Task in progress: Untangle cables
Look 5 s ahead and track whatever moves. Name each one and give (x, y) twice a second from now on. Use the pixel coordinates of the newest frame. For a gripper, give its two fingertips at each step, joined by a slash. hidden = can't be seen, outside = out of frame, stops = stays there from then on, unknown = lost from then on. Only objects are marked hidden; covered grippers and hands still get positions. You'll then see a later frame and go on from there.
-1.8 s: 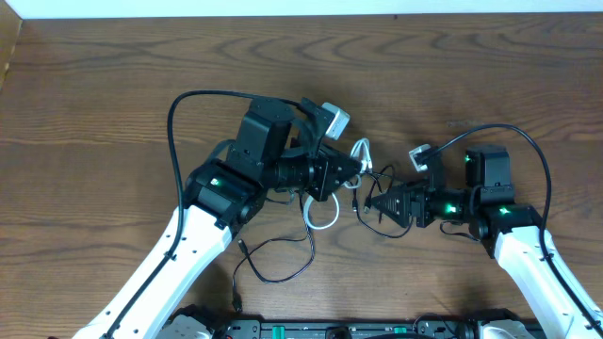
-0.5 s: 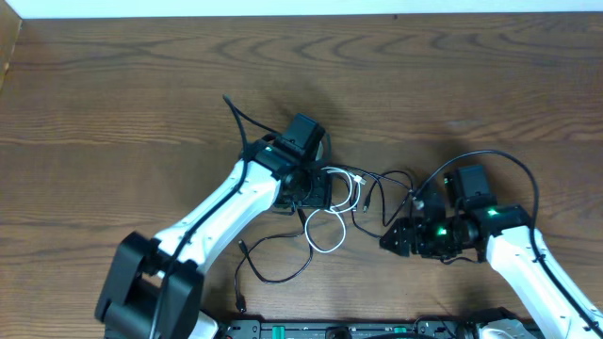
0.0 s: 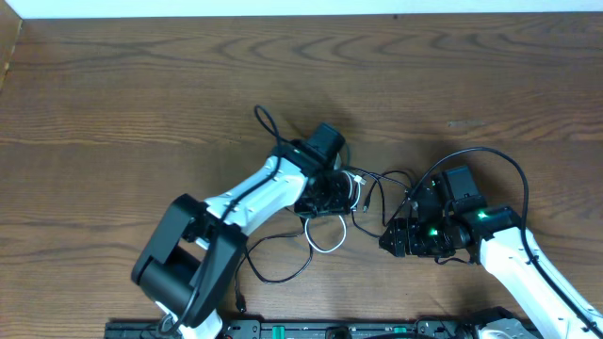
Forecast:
white cable: (334, 202) (325, 188) (316, 173) (307, 158) (328, 171) (349, 184) (375, 198) (390, 188) (405, 177) (415, 171) hidden
thick black cable: (318, 217) (314, 215) (310, 214) (306, 213) (307, 213) (308, 213) (313, 213) (316, 212) stops
thin black cable: (330, 221) (324, 219) (319, 217) (314, 215) (315, 215) (315, 215) (326, 217) (328, 216) (330, 214) stops
robot's left gripper: (329, 213)/(349, 212) (345, 206)/(346, 206) (335, 132)/(337, 132) (327, 129)/(329, 129) (365, 145)/(366, 145) (355, 159)/(374, 163) (307, 171)/(329, 171) (306, 184)/(326, 185) (300, 195)/(320, 196) (296, 198)/(319, 199) (296, 198)/(319, 199)
robot's right gripper: (381, 243)/(408, 244) (382, 241)/(409, 243) (358, 208)/(380, 201) (345, 210)/(350, 190) (343, 196)/(349, 168) (357, 187)/(357, 187) (439, 213)/(439, 213) (437, 215)/(437, 215) (446, 195)/(446, 195) (563, 99)/(563, 99) outside

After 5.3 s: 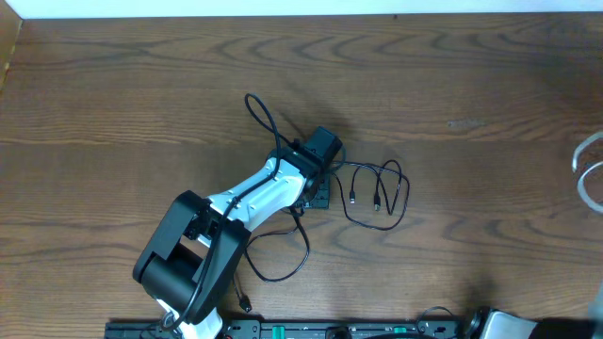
white cable: (592, 174) (577, 188) (577, 186) (577, 186) (577, 186) (577, 186) (577, 186) (577, 186) hidden hidden (575, 190)
thick black cable: (320, 212) (320, 212) (320, 212) (319, 212) (318, 212) (318, 213) (318, 213) (318, 213) (396, 137) (448, 147) (499, 158)
thin black cable: (332, 212) (332, 212) (332, 212) (332, 212) (332, 212) (332, 212) (332, 212) (332, 212) (330, 205) (357, 192) (384, 179)
robot's right gripper: outside outside (526, 108)/(562, 136) (414, 166)/(448, 174) (370, 193)/(395, 189) (375, 192)/(403, 190) (355, 192)/(375, 187) (384, 198)/(384, 198) (481, 95)/(481, 95) outside outside

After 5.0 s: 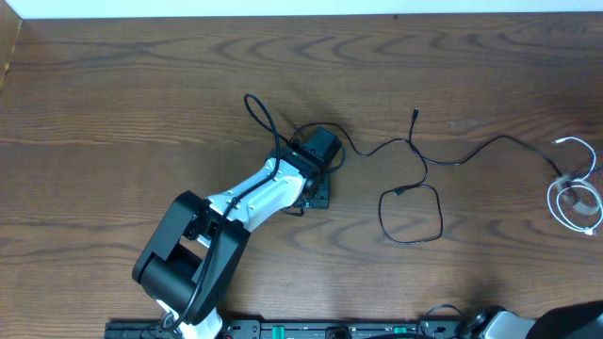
thick black cable: (499, 158) (495, 168) (495, 168) (493, 167) (484, 163) (476, 162) (473, 149) (481, 115) (510, 135) (535, 154) (558, 171)
robot's right gripper: outside (546, 115)/(576, 142) (481, 123)/(510, 138) (461, 130)/(480, 140) (455, 130)/(461, 134) (450, 136)/(450, 136) (472, 112)/(472, 112) (510, 81)/(510, 81) (558, 74)/(558, 74) outside outside

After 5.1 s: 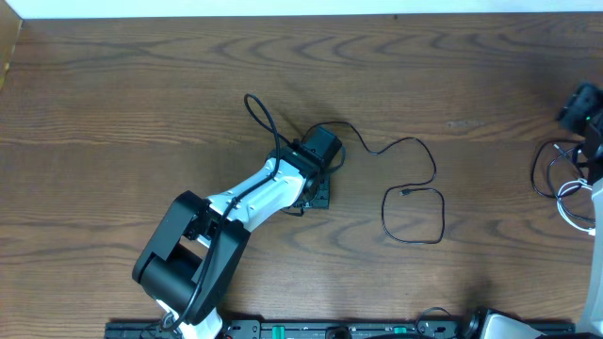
thin black cable: (389, 178) (389, 178) (389, 178) (388, 178) (387, 178) (387, 170) (388, 157) (388, 143) (393, 162) (396, 174) (396, 174)
robot's left gripper: (296, 198)/(320, 199) (296, 198)/(320, 199) (295, 198)/(319, 200) (291, 201)/(315, 203) (265, 199)/(288, 197) stops
robot's right gripper: (582, 99)/outside (480, 138)/(514, 150) (429, 173)/(458, 178) (387, 202)/(415, 200) (371, 222)/(392, 218) (373, 225)/(374, 225) (376, 207)/(376, 207) (497, 106)/(497, 106) (556, 132)/(556, 132) (463, 183)/(485, 192) (432, 166)/(458, 165)

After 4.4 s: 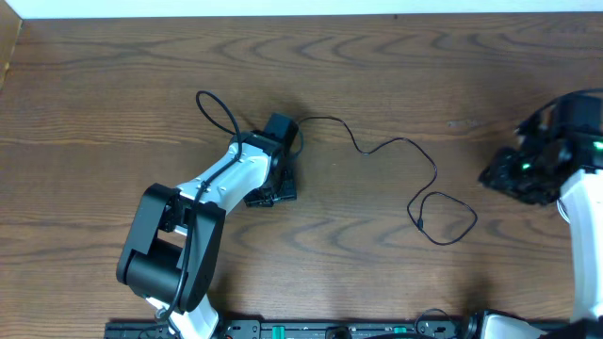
thin black cable: (396, 174) (396, 174) (396, 174) (395, 175) (392, 177) (462, 133) (540, 136) (557, 159) (551, 177) stops
robot's left gripper: (261, 199)/(284, 196) (261, 199)/(284, 195) (261, 199)/(284, 196) (261, 199)/(284, 196) (261, 199)/(284, 196) (261, 199)/(284, 196) (261, 199)/(284, 196) (261, 200)/(284, 196) (261, 200)/(284, 196) (267, 194)/(290, 191) (273, 154)/(303, 155)
robot's right gripper: (478, 179)/(496, 187) (436, 164)/(460, 164) (429, 146)/(450, 143) (420, 163)/(434, 159) (429, 168)/(429, 168) (499, 101)/(499, 101) outside outside outside (536, 94)/(571, 108) (437, 124)/(470, 127)

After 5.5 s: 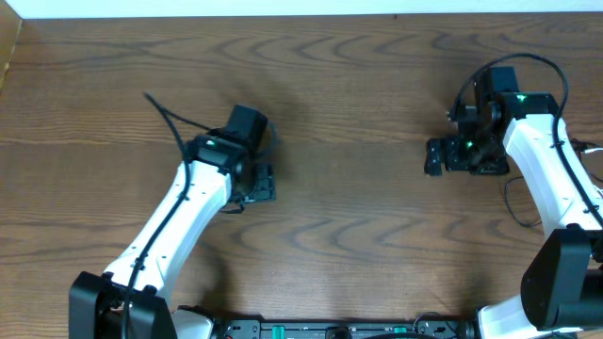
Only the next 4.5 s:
robot's left gripper: (233, 193)/(266, 190) (213, 203)/(246, 195) (191, 215)/(238, 204) stops
robot's right gripper: (428, 170)/(473, 170) (436, 176)/(484, 174) (454, 195)/(509, 190) (452, 212)/(507, 207) (450, 228)/(504, 224) (447, 233)/(501, 226) (438, 218)/(491, 206) (428, 198)/(480, 183) (445, 184)/(502, 174) (442, 191)/(495, 187)

